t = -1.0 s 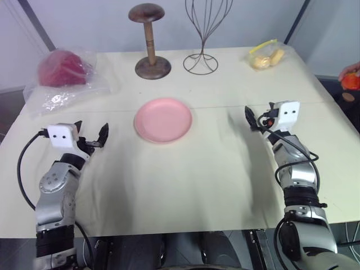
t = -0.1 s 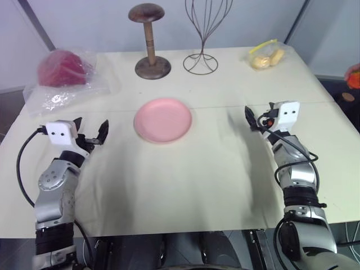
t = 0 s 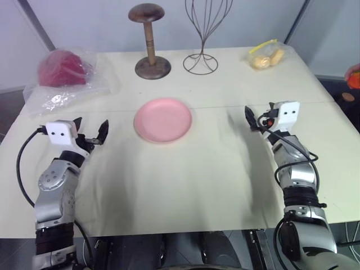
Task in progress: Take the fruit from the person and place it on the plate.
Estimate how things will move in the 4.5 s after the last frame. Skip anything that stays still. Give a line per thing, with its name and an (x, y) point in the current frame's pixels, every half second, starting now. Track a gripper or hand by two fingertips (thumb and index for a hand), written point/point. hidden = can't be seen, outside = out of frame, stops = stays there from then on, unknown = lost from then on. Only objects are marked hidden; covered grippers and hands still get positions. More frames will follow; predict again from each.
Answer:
red-orange strawberry: (356, 80) (351, 76) (206, 39) (156, 65) (163, 64) (157, 69) (154, 71) (166, 88) (172, 109) (165, 115)
left gripper: (82, 117)/(107, 119) (81, 118)/(107, 120) (82, 118)/(107, 120) (81, 116)/(107, 119) (95, 107)/(121, 112) (134, 84)/(158, 92) (145, 79)/(163, 83) (159, 92)/(172, 96) (159, 95)/(176, 99) (141, 79)/(165, 82)
right gripper: (246, 106)/(269, 102) (245, 104)/(269, 101) (245, 105)/(269, 101) (241, 107)/(264, 100) (217, 127)/(231, 106) (214, 129)/(228, 108) (214, 128)/(228, 108) (213, 128)/(228, 108) (213, 127)/(229, 109) (215, 125)/(232, 106)
person's hand: (359, 74)/(345, 79) (358, 69)/(340, 73) (217, 31)/(197, 27) (166, 62)/(146, 57) (173, 61)/(154, 57) (167, 68)/(147, 63) (173, 64)/(150, 51) (296, 88)/(283, 84) (355, 104)/(350, 102) (354, 106)/(350, 102)

